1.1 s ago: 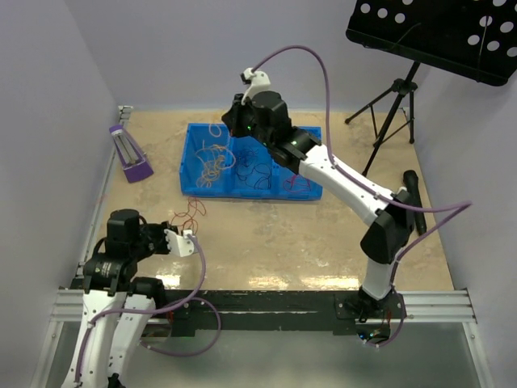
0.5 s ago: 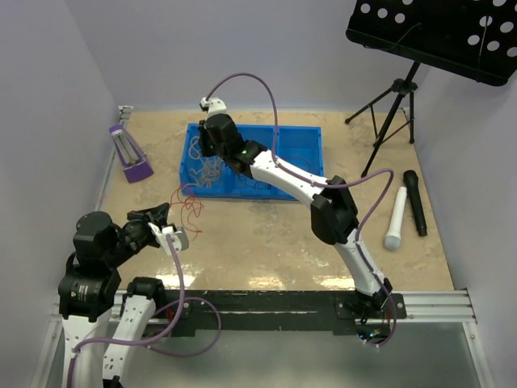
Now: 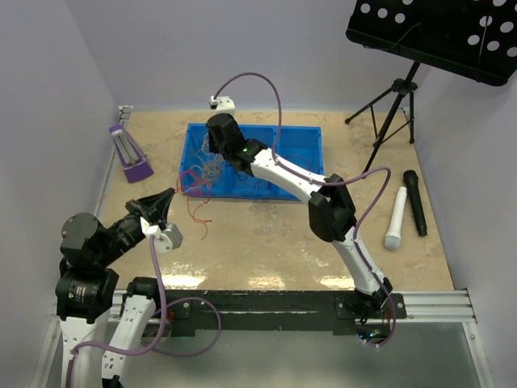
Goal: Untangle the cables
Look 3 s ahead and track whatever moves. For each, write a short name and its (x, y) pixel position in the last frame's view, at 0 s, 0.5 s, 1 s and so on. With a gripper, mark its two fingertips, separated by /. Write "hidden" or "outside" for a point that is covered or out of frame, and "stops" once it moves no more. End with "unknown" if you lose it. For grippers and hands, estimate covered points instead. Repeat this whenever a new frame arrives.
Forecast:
thin red cable: (194, 194) (193, 190) (200, 187) (244, 161) (294, 133) (296, 144) (298, 169)
robot's left gripper: (173, 189)/(174, 189) (173, 190)/(173, 190) (180, 182)/(180, 182) (226, 151)/(226, 151) (278, 119)/(278, 119) (290, 131)/(291, 135) (264, 108)/(276, 139)
robot's right gripper: (214, 137)/(214, 137) (222, 124)/(222, 124) (210, 140)/(229, 138) (309, 89)/(330, 98) (325, 123)/(346, 133) (336, 125)/(355, 136) (324, 130)/(346, 140)

